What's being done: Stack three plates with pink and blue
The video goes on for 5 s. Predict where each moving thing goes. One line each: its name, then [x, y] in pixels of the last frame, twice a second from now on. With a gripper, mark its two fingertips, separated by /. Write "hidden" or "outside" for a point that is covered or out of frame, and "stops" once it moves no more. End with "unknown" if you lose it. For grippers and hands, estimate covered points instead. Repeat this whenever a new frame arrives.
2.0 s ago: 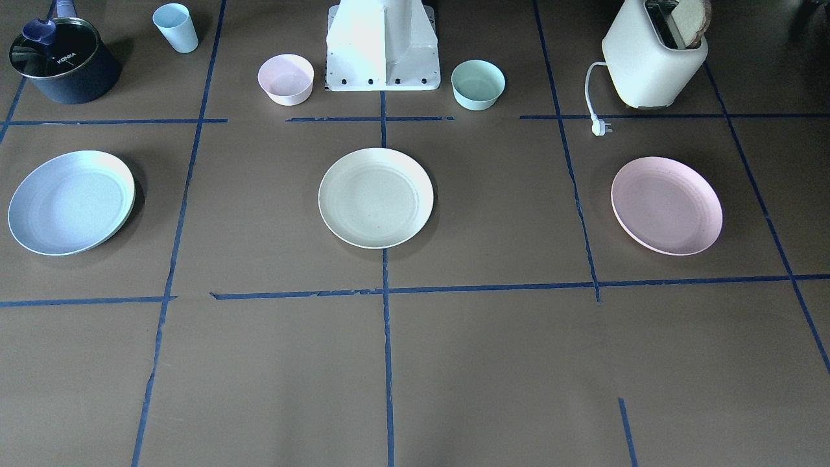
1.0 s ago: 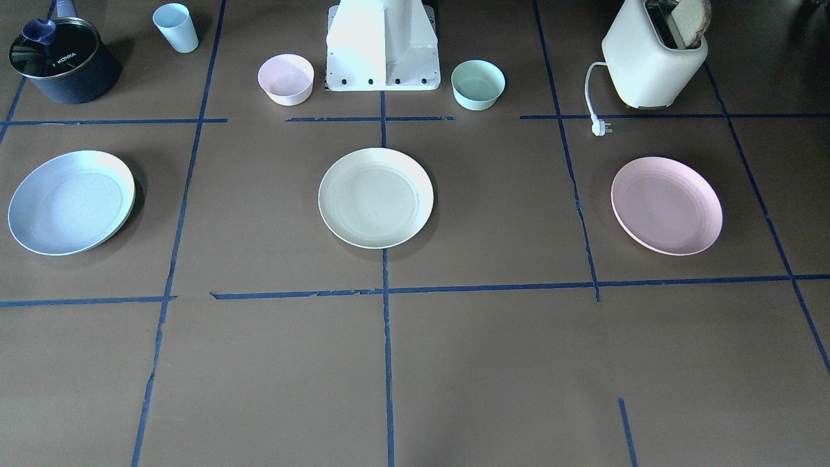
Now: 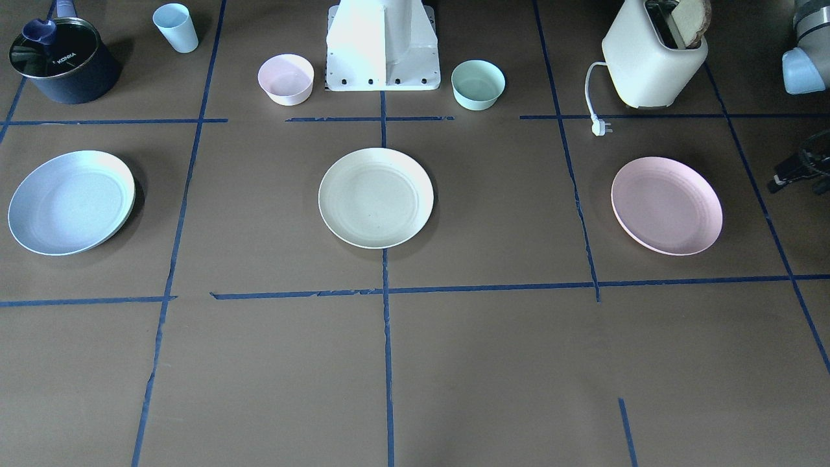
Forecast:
pink plate: [667, 206] [664, 208] [661, 210] [658, 211] [560, 200] [450, 186] [378, 181] [375, 190] stops
light blue plate: [71, 202] [71, 202] [71, 202] [71, 202] [71, 202] [71, 202] [71, 202] [71, 202] [77, 203] [92, 203] [108, 204]
robot's left gripper: [817, 190]/[775, 188] [751, 205]/[718, 206] [727, 207]/[700, 208] [704, 214]/[699, 214] [600, 224]/[599, 223] [449, 186]/[447, 185] [436, 184]/[432, 183] [453, 184]/[419, 173] [460, 185]/[421, 172] stops
robot's right gripper: outside outside outside outside outside outside outside outside [24, 224]/outside [44, 224]/[15, 231] [58, 226]/[53, 227]

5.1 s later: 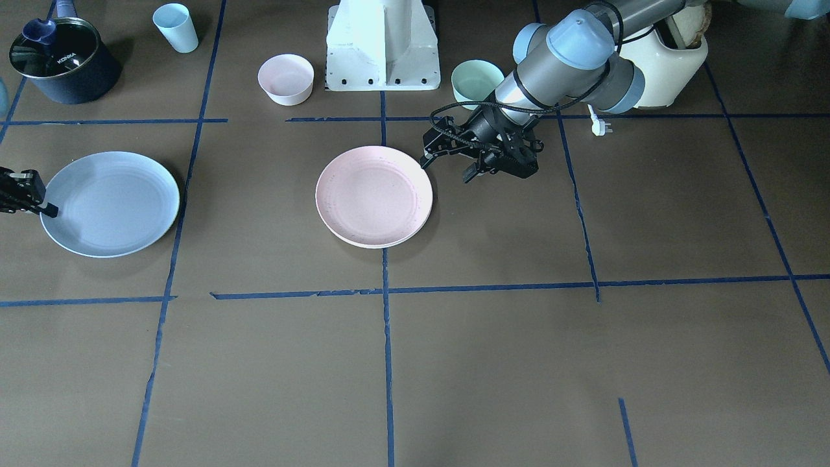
light blue plate: [110, 204] [252, 186] [353, 176] [364, 185] [373, 193] stops
robot's left gripper: [461, 180]/[423, 166] [466, 175]/[427, 160] [470, 178]/[431, 163] [474, 180]/[435, 166] [540, 197]/[502, 187] [686, 213]/[643, 201] outside/[807, 185] outside outside outside outside
robot's right gripper: [67, 224]/[64, 225] [208, 199]/[206, 200] [321, 185]/[319, 185] [335, 184]/[321, 187] [256, 205]/[220, 210] [81, 225]/[37, 233] outside outside outside stops

